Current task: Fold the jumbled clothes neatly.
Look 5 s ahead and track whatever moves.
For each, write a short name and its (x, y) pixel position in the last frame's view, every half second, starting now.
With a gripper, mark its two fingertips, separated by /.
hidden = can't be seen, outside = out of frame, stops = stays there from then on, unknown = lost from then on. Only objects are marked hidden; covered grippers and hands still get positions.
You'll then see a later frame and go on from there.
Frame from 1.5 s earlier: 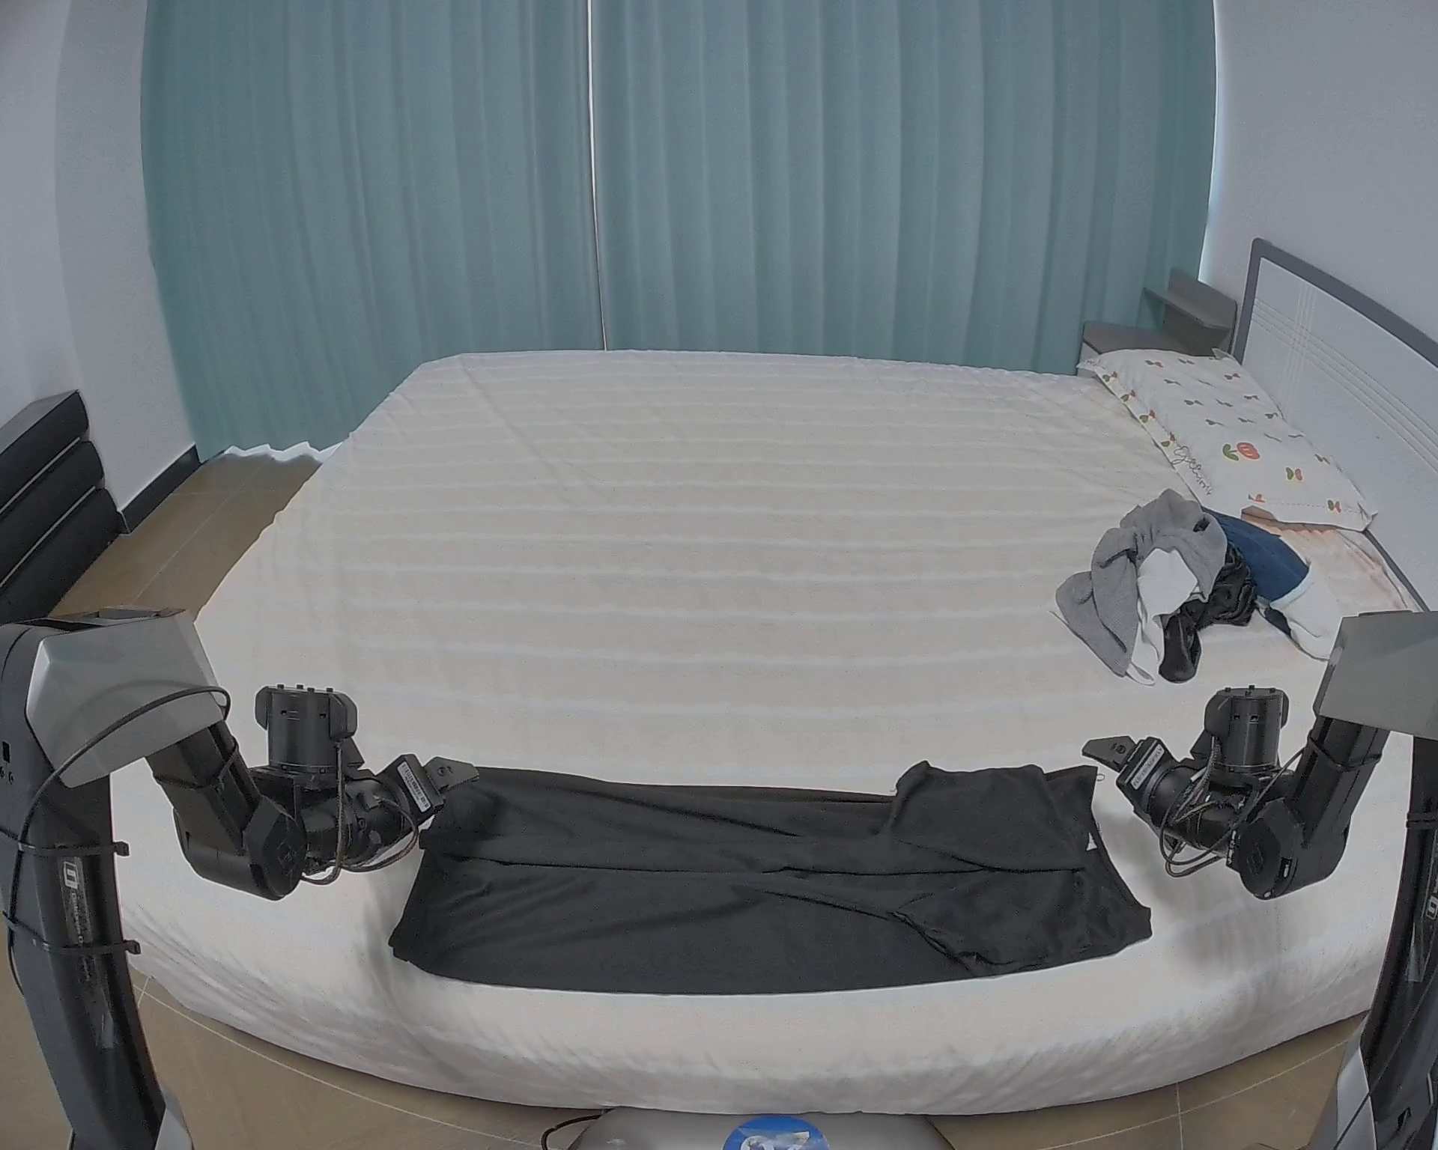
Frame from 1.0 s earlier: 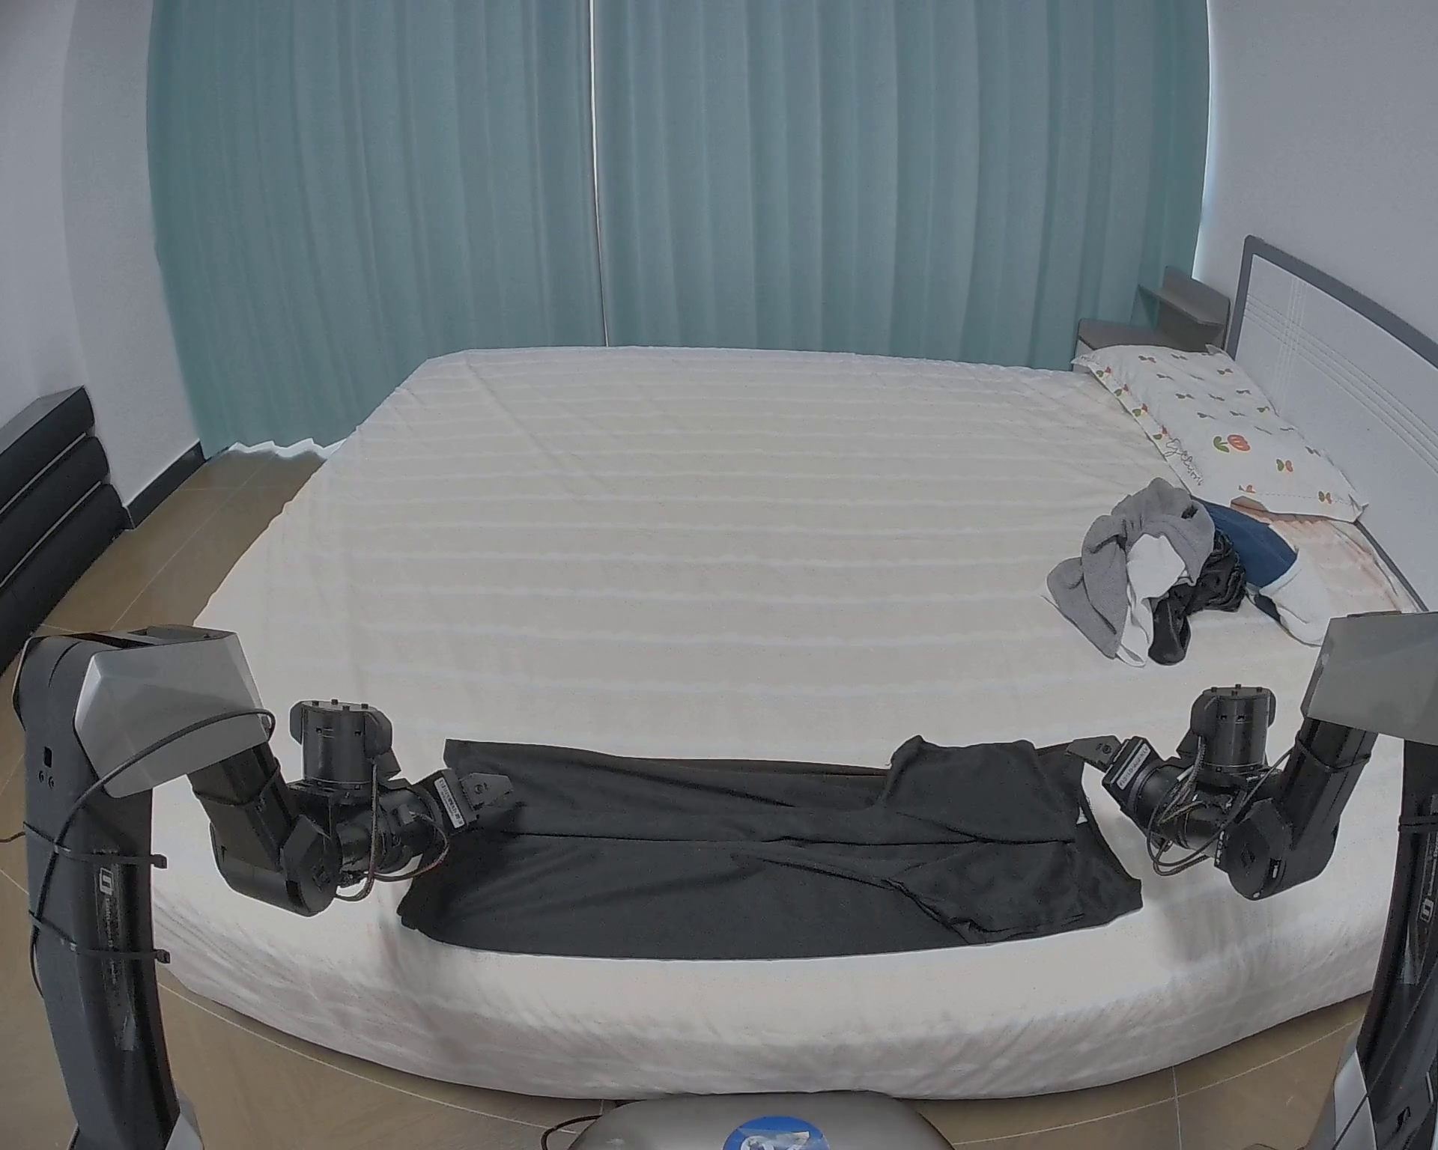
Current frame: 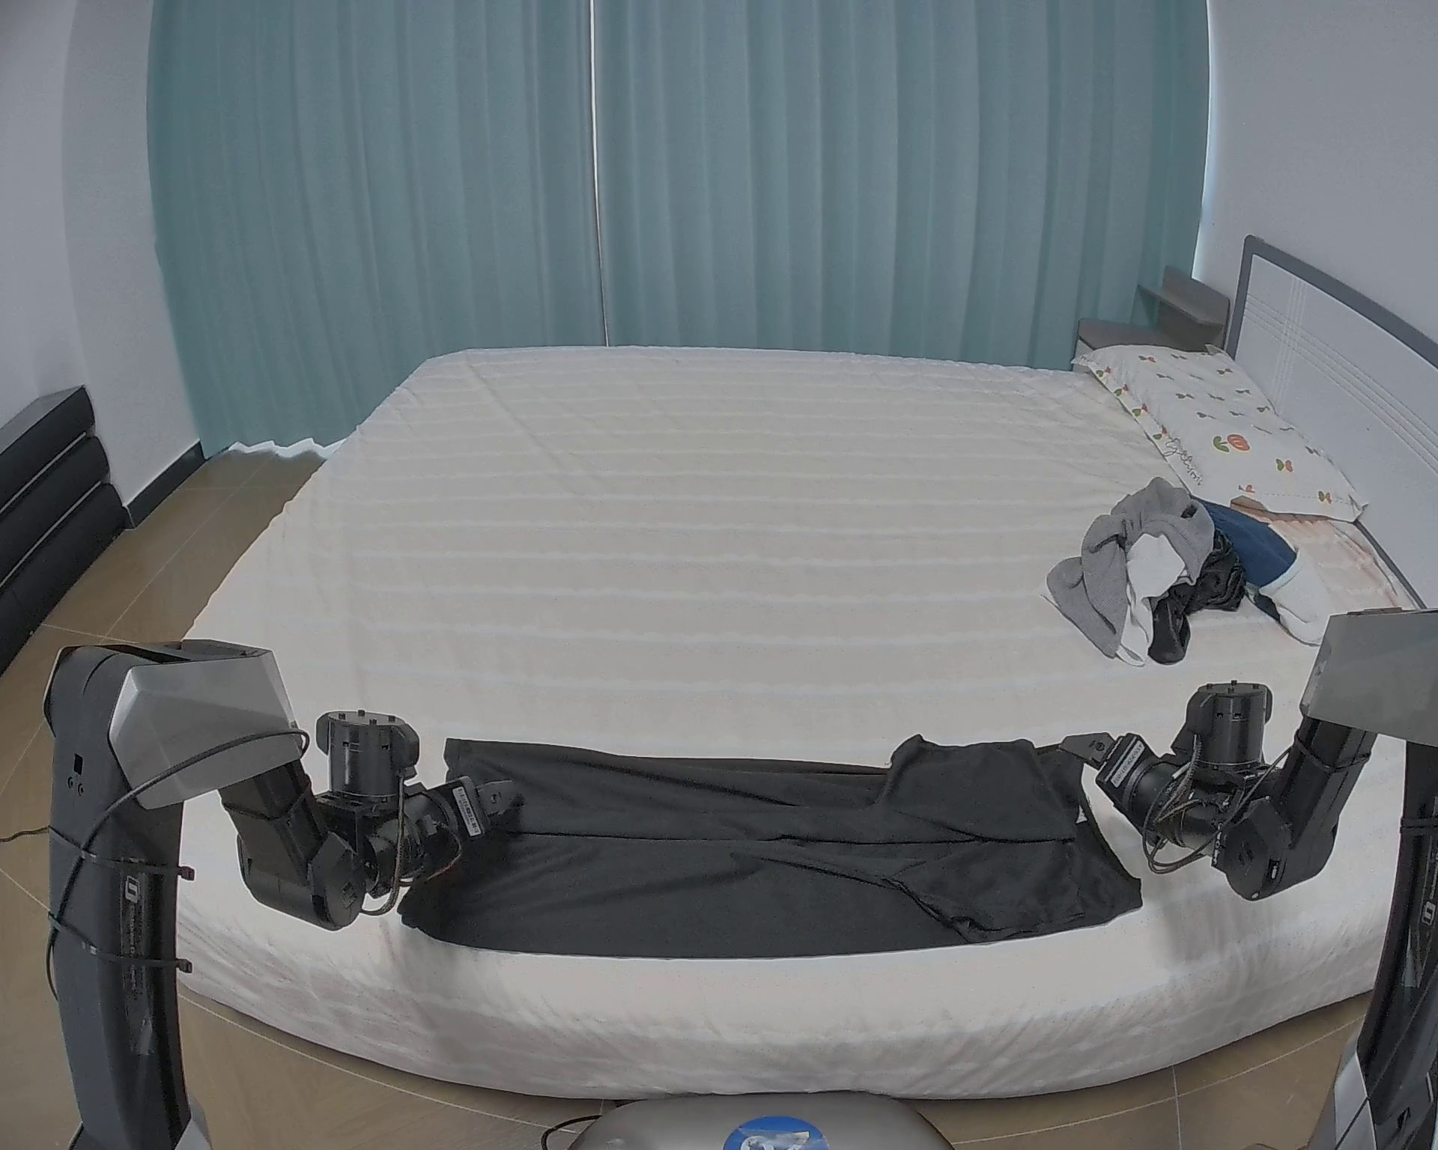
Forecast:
black garment: (771, 851) (766, 850) (760, 849) (739, 848) (728, 847) (732, 835) (729, 820) (687, 820) (641, 823) (590, 832) (566, 843)
robot's left gripper: (430, 813)/(510, 787) (470, 814)/(477, 811) (443, 796)/(448, 794) (408, 776)/(413, 774) (403, 768)/(408, 765) (426, 756)/(430, 752) (460, 739)/(464, 735) (485, 743)/(490, 739) (569, 728)/(575, 724) (640, 741)/(647, 738) (634, 786)/(704, 750)

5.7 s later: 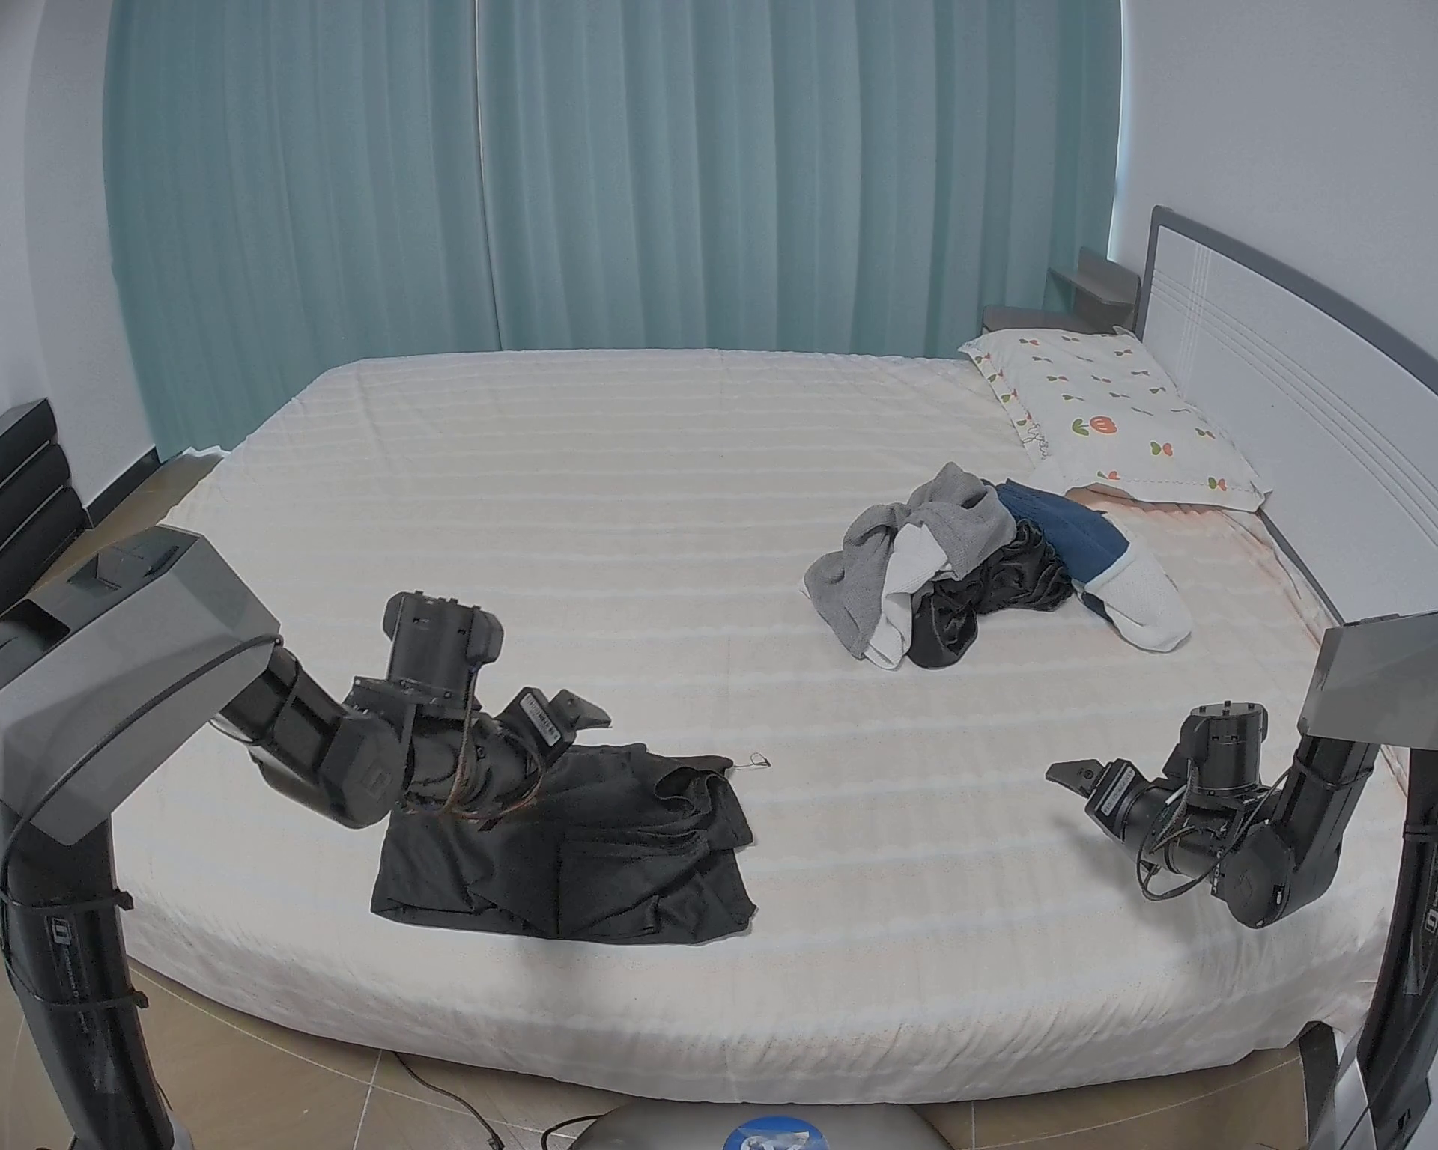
black garment: (564, 847) (589, 846) (682, 845) (779, 845) (832, 854) stops
robot's left gripper: (534, 793)/(606, 719) (457, 817)/(502, 732) (437, 809)/(477, 723) stops
robot's right gripper: (1055, 763)/(1109, 818) (1011, 777)/(1067, 833) (994, 768)/(1046, 827) (974, 756)/(1025, 813) (951, 735)/(1004, 790) (929, 743)/(984, 795) (978, 746)/(981, 749) (976, 736)/(998, 760) (988, 724)/(1047, 771) (902, 825)/(988, 827) (877, 836)/(971, 824)

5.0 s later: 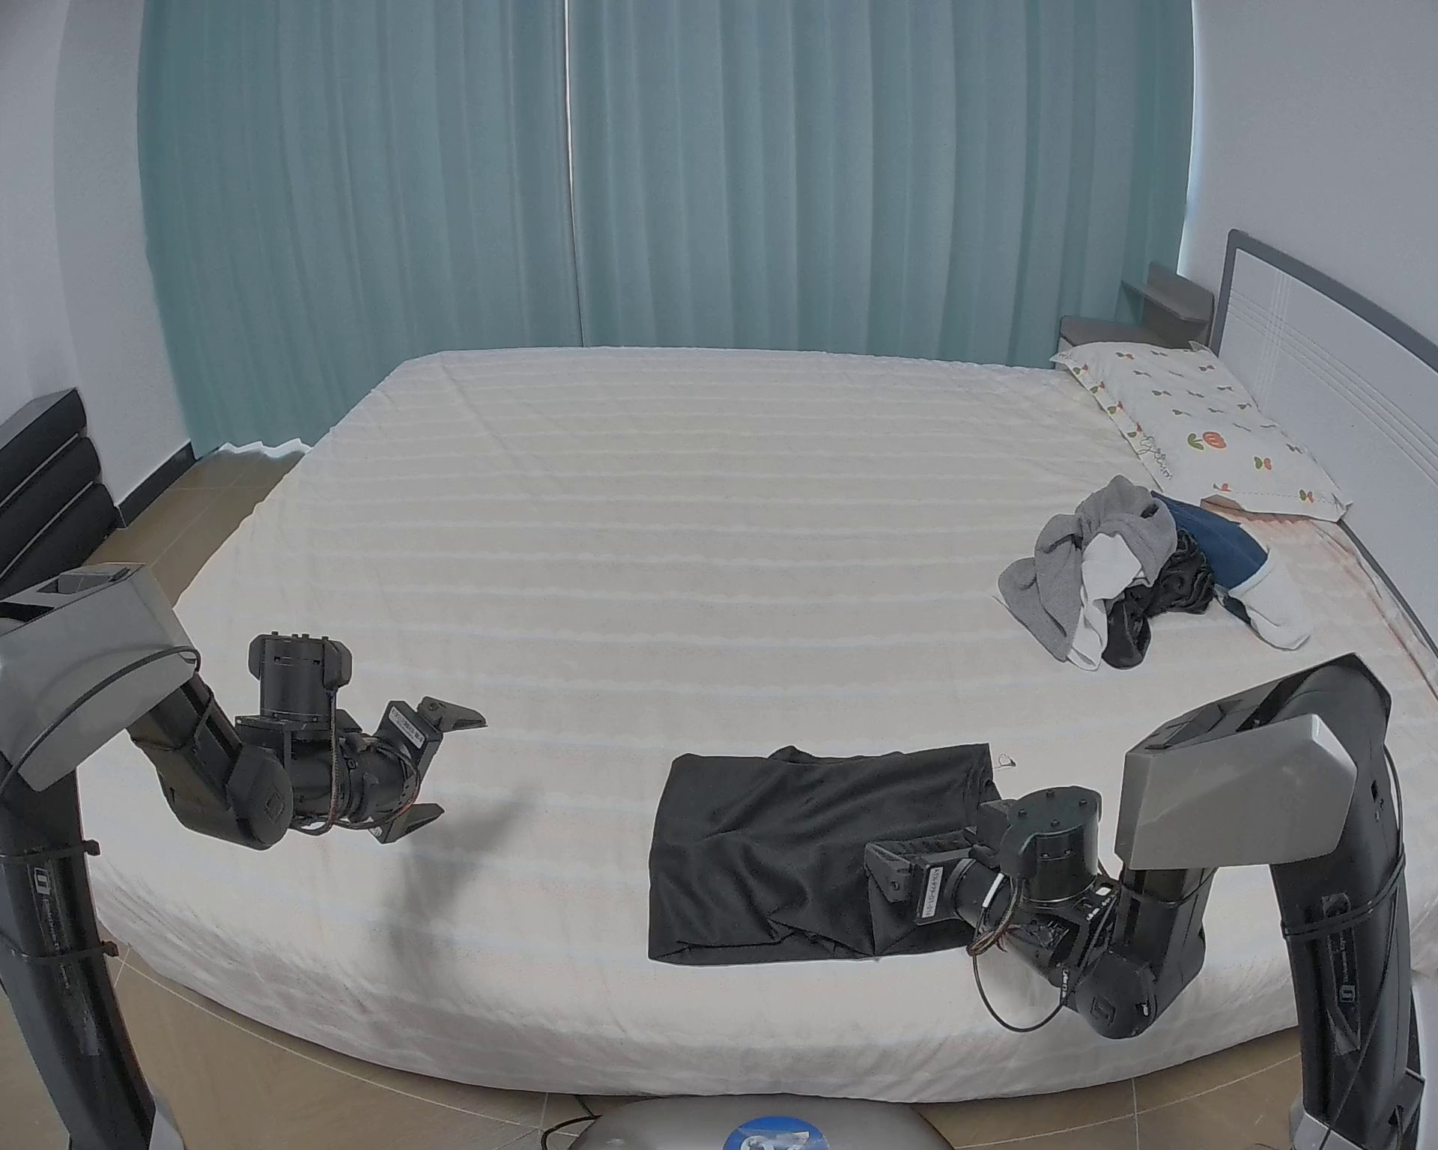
black garment: (834, 858) (834, 858) (834, 858) (834, 858) (834, 858) (834, 858) (843, 858) (843, 858) (845, 883) stops
robot's right gripper: (877, 836)/(971, 824) (923, 851)/(1020, 835) (1007, 892)/(1103, 872) (1038, 870)/(1129, 855) (1005, 860)/(1085, 859) (993, 896)/(1037, 896) (1038, 908)/(1041, 907) (1013, 845)/(1083, 856) (976, 758)/(1036, 790) (992, 774)/(995, 776) (1007, 741)/(1010, 743)

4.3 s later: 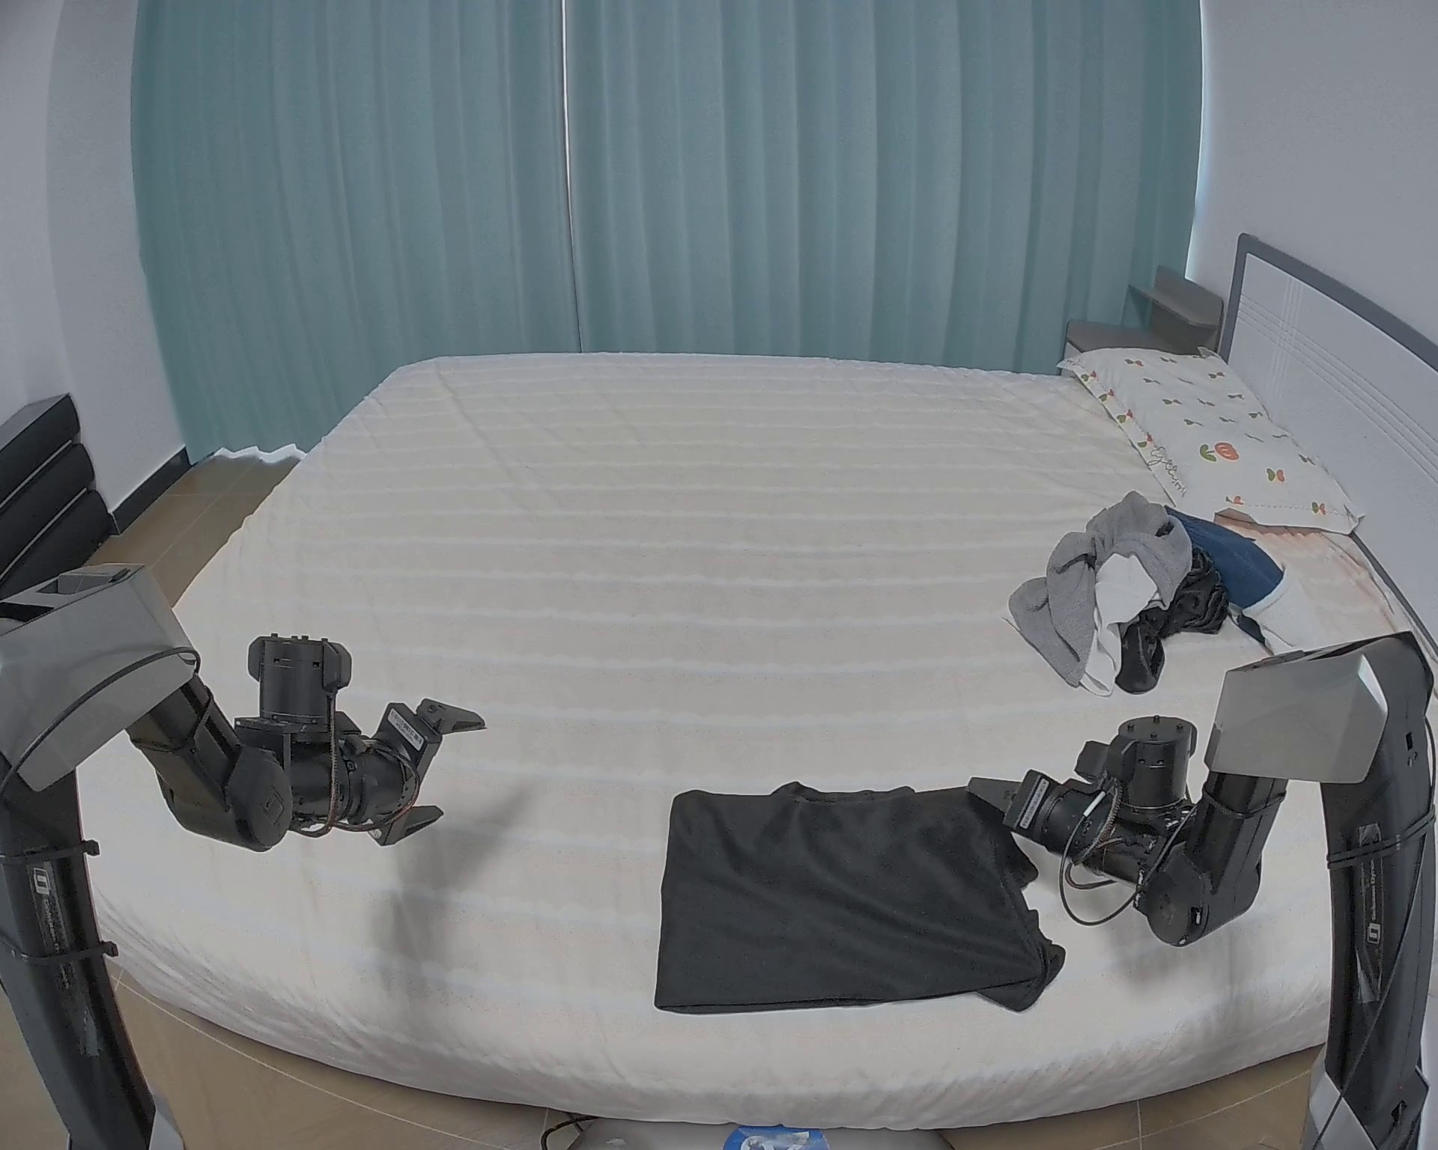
black garment: (847, 898) (852, 892) (856, 885) (856, 887) (856, 887) (850, 852) (845, 820) (849, 820) (852, 820) (854, 820) (857, 839)
robot's right gripper: (975, 772)/(1009, 791) (1006, 746)/(1008, 748) (1011, 739)/(1014, 741) (1005, 734)/(1028, 753) (1008, 765)/(1057, 812) (1001, 850)/(1057, 872) (978, 862)/(1035, 881) (1004, 894)/(1007, 894) (1043, 889)/(1047, 889) (1040, 887)/(1069, 885) (1025, 755)/(1076, 790)

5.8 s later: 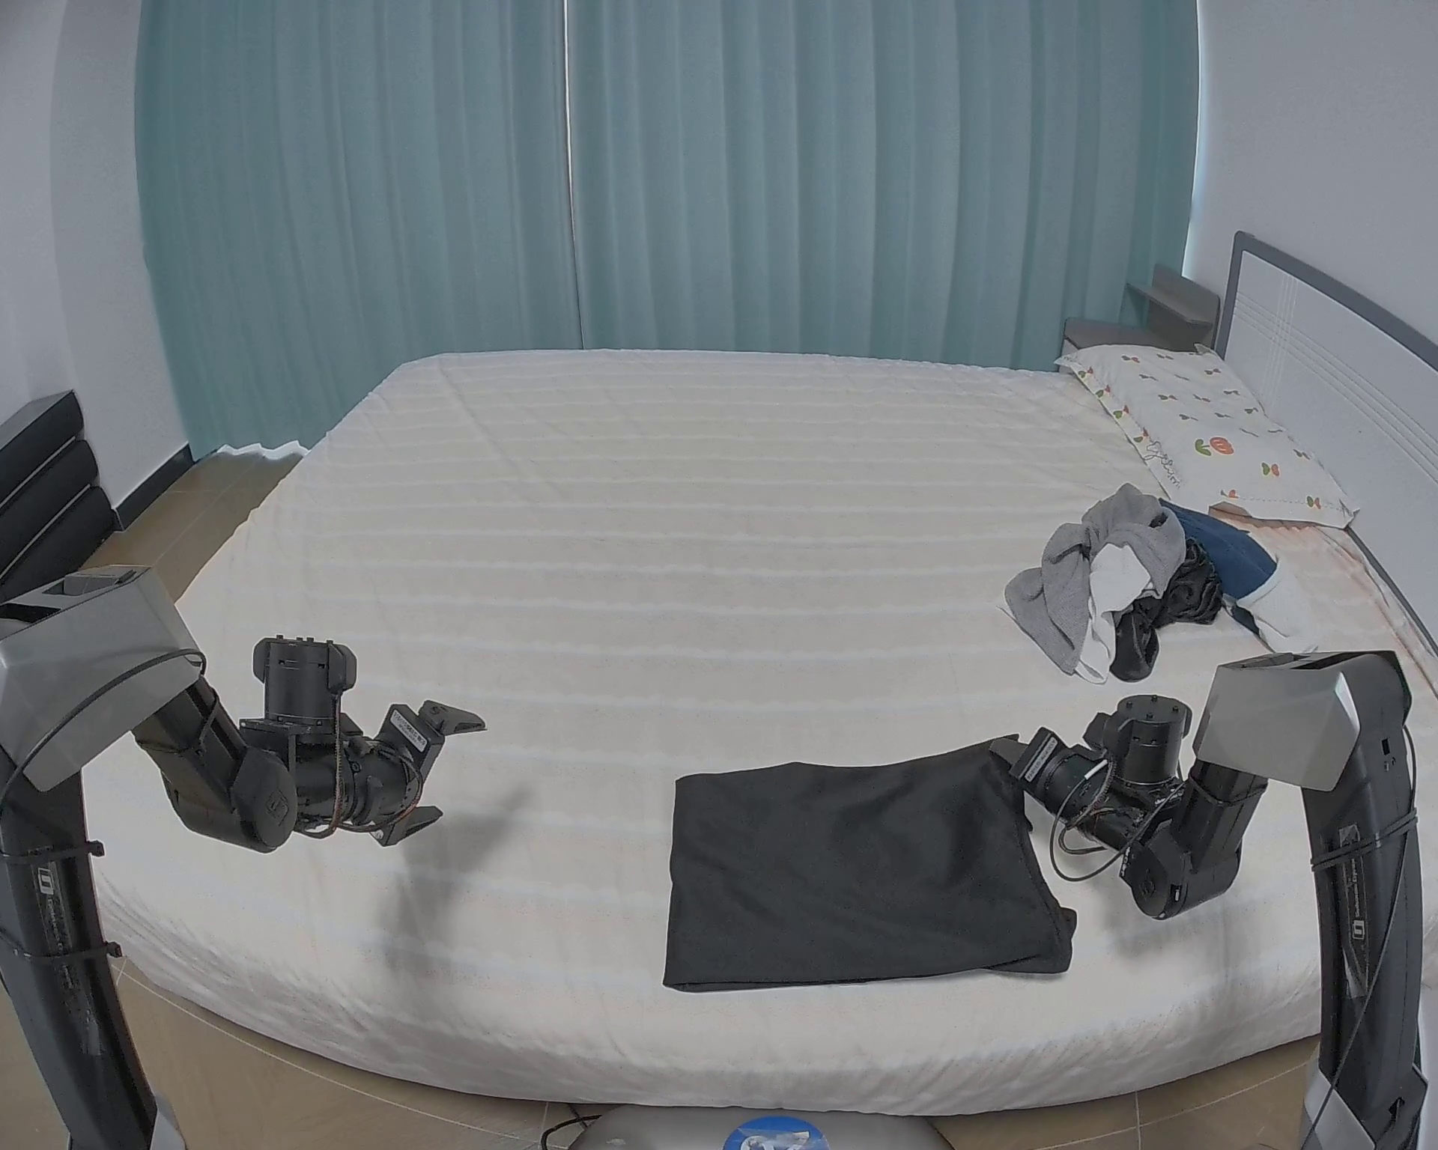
black garment: (863, 869) (865, 865) (865, 867) (863, 857) (860, 847) (860, 839) (799, 841) (750, 848) stops
robot's left gripper: (440, 807)/(481, 724) (440, 808)/(482, 724) (440, 808)/(482, 725) (442, 813)/(486, 729) (487, 843)/(537, 758) (512, 852)/(565, 767) (546, 847)/(604, 764) (544, 830)/(619, 771) (532, 833)/(604, 782) (546, 844)/(624, 803) (558, 846)/(618, 814)
robot's right gripper: (1000, 734)/(1010, 744) (1019, 733)/(1021, 735) (1004, 716)/(1051, 764) (1043, 711)/(1090, 765) (1075, 718)/(1118, 785) (1068, 763)/(1108, 830) (1052, 780)/(1095, 843) stops

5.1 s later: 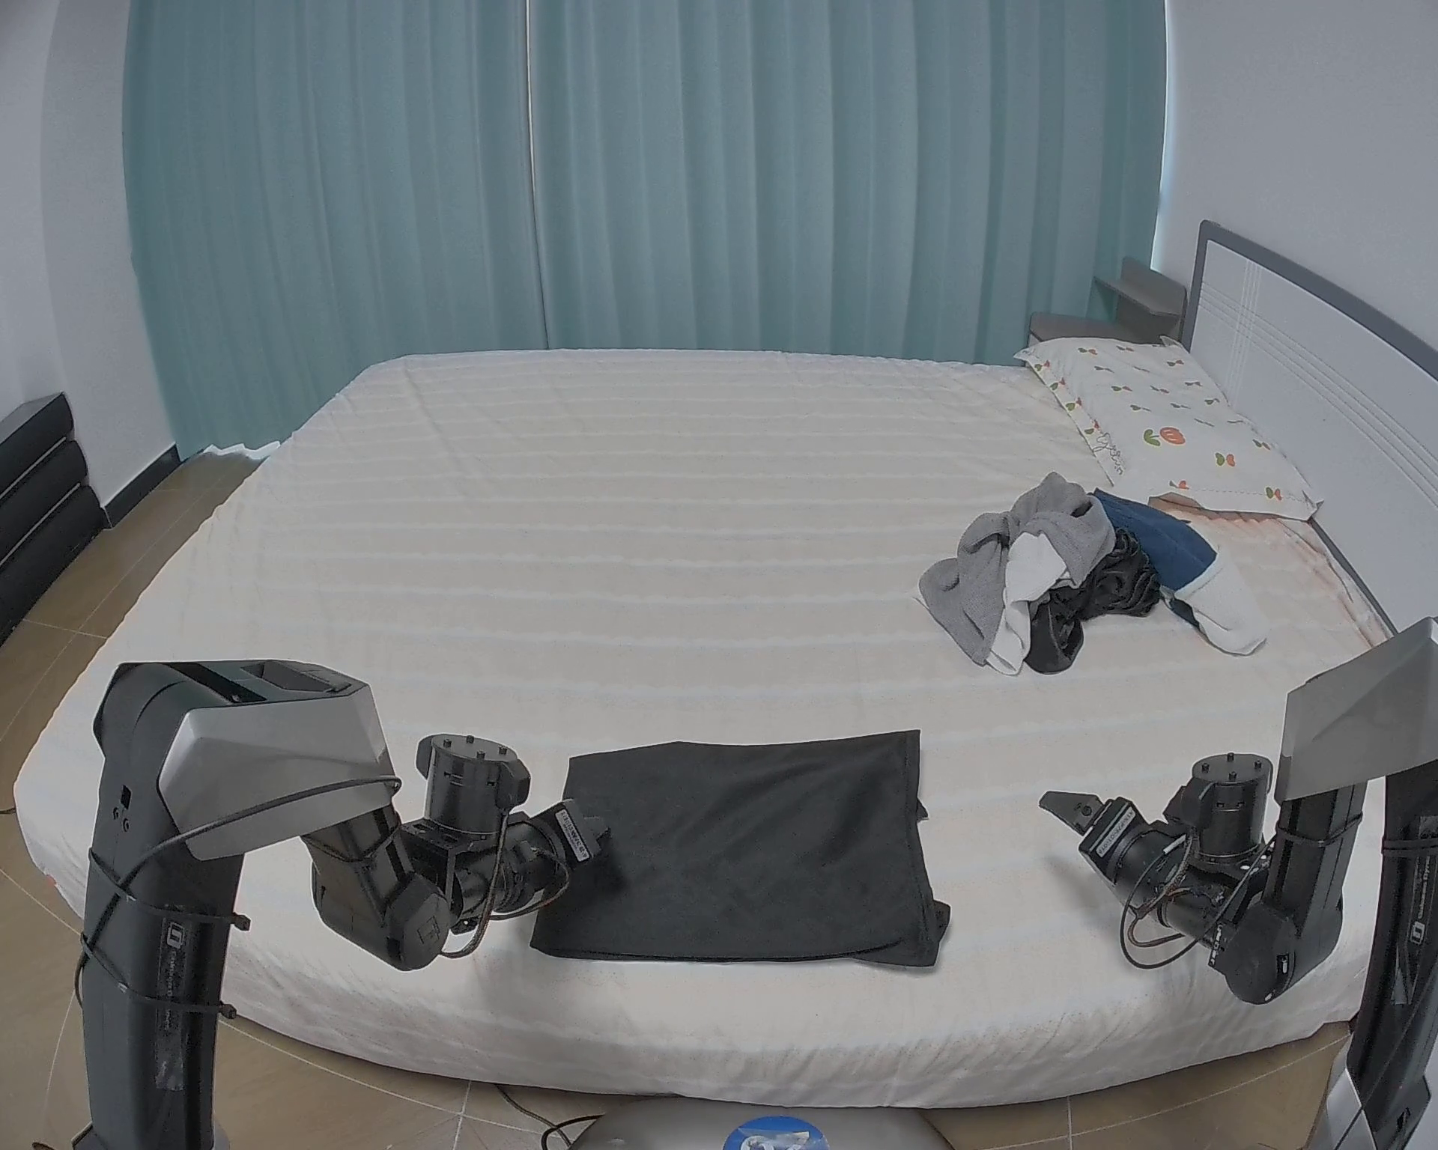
black garment: (741, 851) (736, 851) (733, 851) (732, 851) (719, 851) (709, 851) (708, 855) (717, 869) stops
robot's left gripper: (573, 838)/(603, 823) (577, 833)/(583, 830) (571, 831)/(577, 828) (556, 822)/(561, 818) (541, 823)/(547, 819) (530, 821)/(535, 818) (530, 820)/(535, 816) (505, 850)/(573, 800) (456, 780)/(524, 718) (329, 639)/(404, 573) (102, 551)/(187, 505)
robot's right gripper: (1050, 790)/(1098, 851) (1050, 791)/(1098, 851) (1051, 791)/(1099, 852) (1050, 793)/(1098, 854) (1051, 795)/(1099, 855) (1051, 795)/(1099, 855) (1051, 795)/(1099, 856) (1052, 795)/(1100, 855) (1080, 764)/(1138, 813) (1171, 659)/(1246, 687) (1332, 650)/(1408, 652)

